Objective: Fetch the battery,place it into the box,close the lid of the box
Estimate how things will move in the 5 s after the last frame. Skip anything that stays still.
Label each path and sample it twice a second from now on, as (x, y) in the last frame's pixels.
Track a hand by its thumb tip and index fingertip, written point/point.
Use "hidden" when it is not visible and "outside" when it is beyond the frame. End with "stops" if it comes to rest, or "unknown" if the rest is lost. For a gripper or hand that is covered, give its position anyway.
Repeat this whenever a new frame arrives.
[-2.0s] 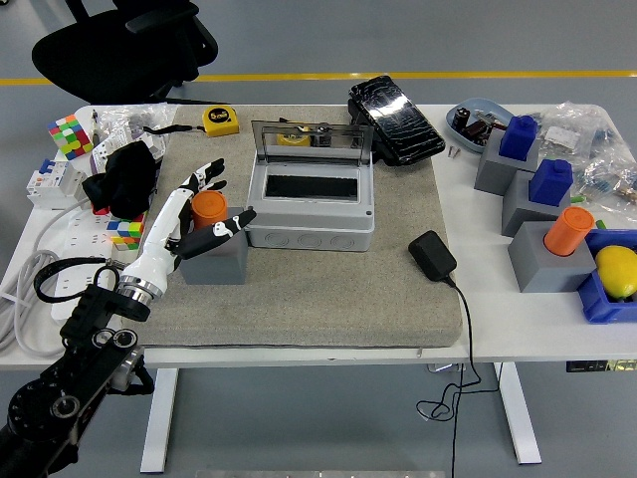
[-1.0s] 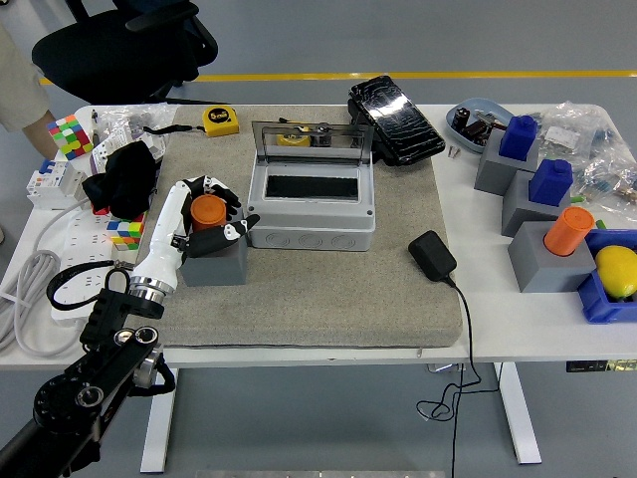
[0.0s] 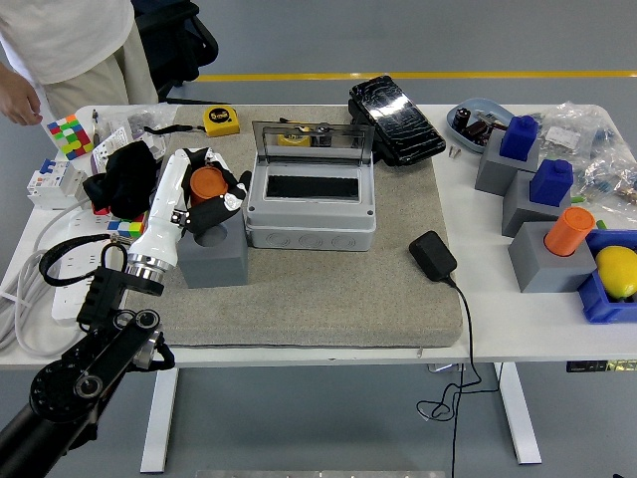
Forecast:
orange cylindrical battery: (208, 188) (305, 182) (317, 177) (308, 170) (308, 169) (300, 192) stops
transparent box lid: (313, 142) (313, 142) (313, 142) (313, 142) (313, 142) (314, 136) (313, 137) (313, 137) (313, 138) (312, 150) (316, 173)
left robot hand: (249, 172)/(242, 193) (344, 186)/(334, 183) (343, 189)/(342, 173) (329, 185)/(331, 167) (329, 189)/(333, 173) (363, 204)/(358, 121) (401, 189)/(399, 109) (368, 145)/(355, 95) (365, 172)/(354, 114) (405, 200)/(393, 149) (407, 229)/(393, 178)
human hand on the left: (39, 110)/(40, 122) (70, 104)/(67, 113) (120, 82)/(116, 92) (125, 83)/(121, 93) (123, 89)/(120, 100) (125, 88)/(122, 99) (122, 93)/(119, 105) (105, 94)/(105, 104) (142, 65)/(140, 74) (138, 66)/(135, 74) (136, 68)/(134, 77)
human hand on the right: outside (250, 8)/(258, 21) (316, 19)/(324, 32) (313, 29)/(321, 42) (302, 30)/(309, 44) (299, 27)/(306, 40) (303, 29)/(310, 42) (286, 63)/(301, 74) (279, 110)/(297, 131) (286, 132)/(300, 139) (291, 135)/(304, 150)

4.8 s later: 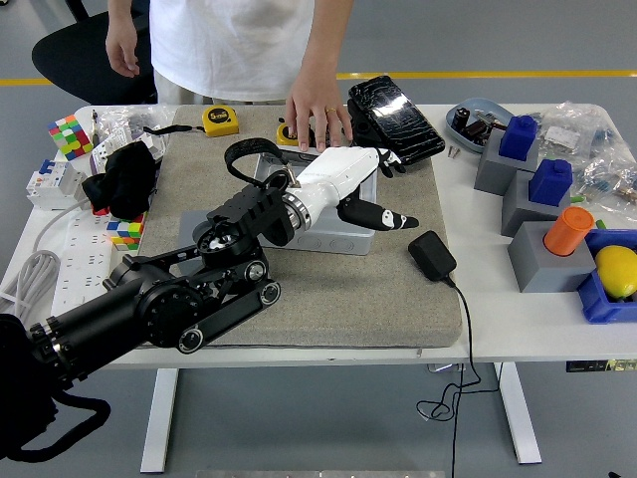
left robot hand: (418, 223)/(404, 169) (390, 237)/(375, 192) (314, 180)/(292, 145) (229, 135)/(201, 110) (143, 131)/(117, 120) (120, 125)/(98, 118) (121, 125)/(98, 117) (120, 126)/(97, 118) stops
human hand on the left: (136, 68)/(134, 77) (135, 69)/(133, 78) (132, 54)/(129, 63) (128, 42)/(125, 51) outside outside outside outside outside outside outside
human hand on the right: (291, 135)/(304, 150) (291, 135)/(304, 150) (283, 128)/(297, 142) (208, 105)/(221, 119) (0, 54)/(10, 69) outside outside outside outside outside outside

